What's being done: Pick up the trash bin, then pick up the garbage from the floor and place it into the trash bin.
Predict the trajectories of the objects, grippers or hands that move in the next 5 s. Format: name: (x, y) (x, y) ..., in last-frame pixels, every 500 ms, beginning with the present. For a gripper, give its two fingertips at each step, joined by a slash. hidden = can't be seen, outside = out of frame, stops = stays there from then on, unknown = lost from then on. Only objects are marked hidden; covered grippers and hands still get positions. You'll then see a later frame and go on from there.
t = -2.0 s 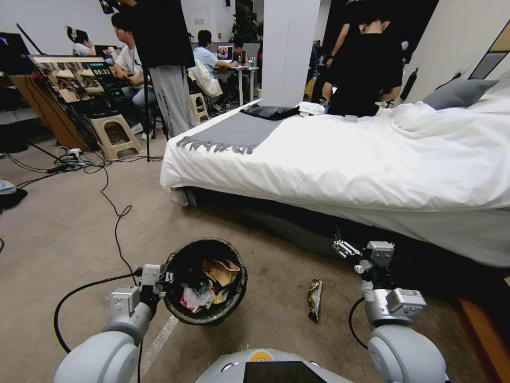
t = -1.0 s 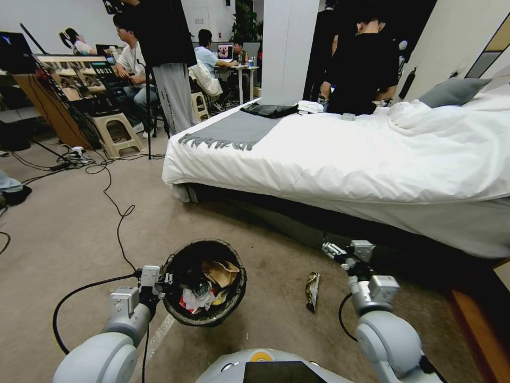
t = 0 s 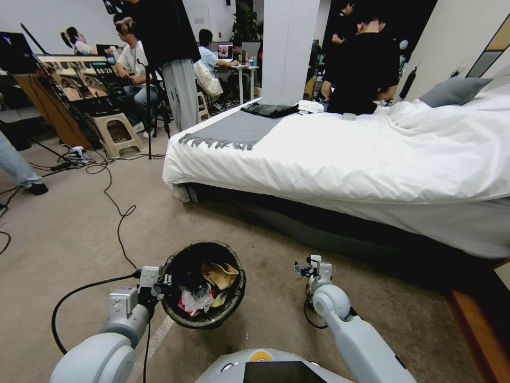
gold foil wrapper: (312, 292) (312, 292) (312, 292) (312, 292) (312, 292) (312, 292) (312, 292) (312, 292) (312, 291) (314, 288) (301, 262)
robot's right gripper: (318, 261)/(296, 260) (320, 272)/(298, 269) (317, 278)/(296, 274) (320, 282)/(299, 277) (321, 283)/(301, 278) (322, 284)/(302, 279) (322, 287)/(302, 282) (322, 288)/(302, 283) (316, 286)/(307, 284) (312, 286)/(312, 286) (319, 251)/(319, 251)

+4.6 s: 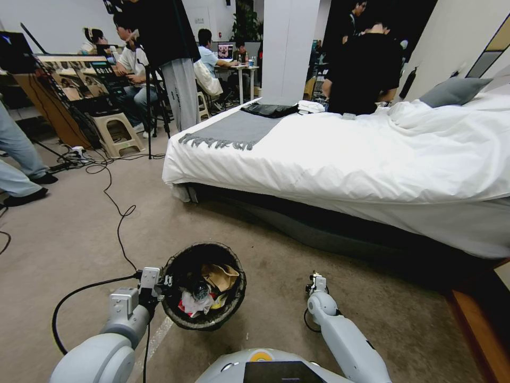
gold foil wrapper: (314, 287) (297, 256) (280, 225) (262, 205) (236, 226) (210, 248) (198, 261) (195, 269) (191, 276) (188, 284) (184, 289)
robot's right gripper: (313, 286)/(312, 286) (319, 238)/(319, 238) (292, 207)/(291, 207) (247, 212)/(247, 212) (207, 250)/(207, 250) (192, 264)/(192, 264) (197, 265)/(193, 269) (207, 258)/(188, 275) (221, 243)/(194, 264) (254, 209)/(226, 225) (333, 198)/(301, 207)

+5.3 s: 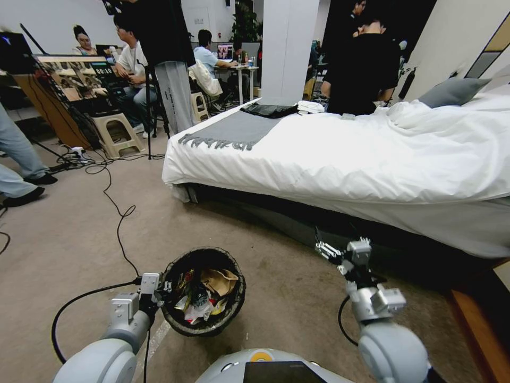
robot's right gripper: (348, 225)/(315, 229) (370, 241)/(332, 242) (378, 246)/(338, 245) (373, 249)/(334, 248) (364, 249)/(328, 249) (364, 250)/(328, 250) (360, 252)/(325, 252) stops

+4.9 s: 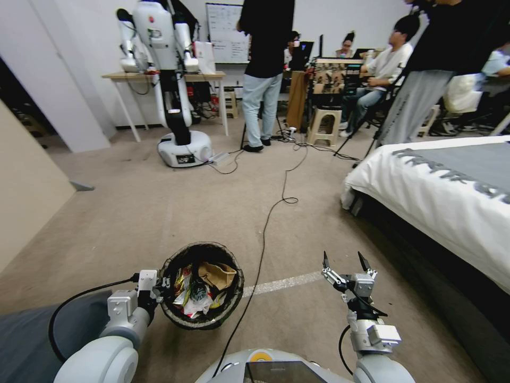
black-lined trash bin: (202, 286) (202, 286) (202, 286) (208, 287) (214, 288) (222, 286) (228, 290) (225, 298) (223, 298) stops
gold foil wrapper: (182, 284) (182, 284) (183, 285) (190, 285) (196, 285) (206, 282) (213, 289) (210, 296) (210, 298) (211, 301) (211, 303)
robot's left gripper: (170, 270)/(170, 270) (170, 270)/(171, 270) (171, 270)/(171, 270) (174, 273)/(175, 273) (184, 270)/(185, 270) (192, 266)/(193, 266) (201, 273)/(201, 273) (199, 281)/(199, 281) (199, 286)/(200, 286) (195, 287)/(203, 287) (181, 280)/(203, 279)

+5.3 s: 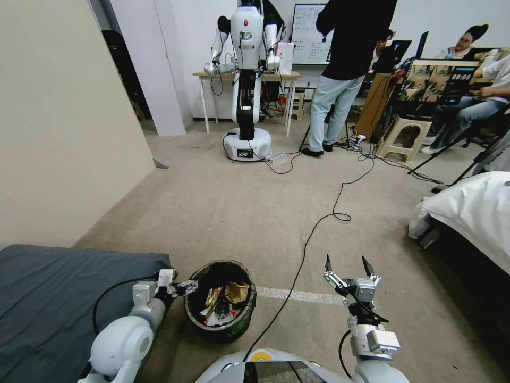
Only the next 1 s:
robot's left gripper: (173, 277)/(199, 276) (154, 255)/(186, 253) (149, 268)/(185, 266)
robot's right gripper: (361, 258)/(326, 257) (372, 257)/(335, 254) (401, 258)/(357, 251)

